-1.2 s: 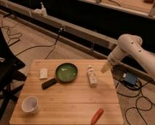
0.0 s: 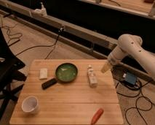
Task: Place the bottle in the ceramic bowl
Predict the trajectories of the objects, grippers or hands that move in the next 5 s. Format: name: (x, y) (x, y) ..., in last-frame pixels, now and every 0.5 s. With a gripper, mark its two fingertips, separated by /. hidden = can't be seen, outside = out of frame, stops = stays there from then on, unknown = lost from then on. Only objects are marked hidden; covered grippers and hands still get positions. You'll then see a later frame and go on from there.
small white plastic bottle: (92, 77) (92, 77) (92, 77) (92, 77) (92, 77) (92, 77) (92, 77) (92, 77) (92, 78) (89, 77) (86, 70)
robot's right gripper: (102, 73)/(108, 65) (102, 73)/(108, 65) (102, 71)/(108, 62) (96, 70)/(103, 62) (87, 74)/(94, 66) (88, 73)/(95, 65) (87, 74)/(96, 68) (88, 76)/(97, 71) (88, 78)/(94, 75) (88, 76)/(88, 76) (87, 68)/(88, 68)

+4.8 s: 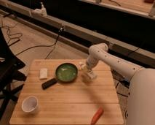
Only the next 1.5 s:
small white plastic bottle: (88, 71) (82, 68) (75, 70) (68, 73)
robot's right gripper: (87, 71)/(88, 71) (82, 67)/(82, 66) (69, 74)/(72, 70) (63, 77)/(69, 70)

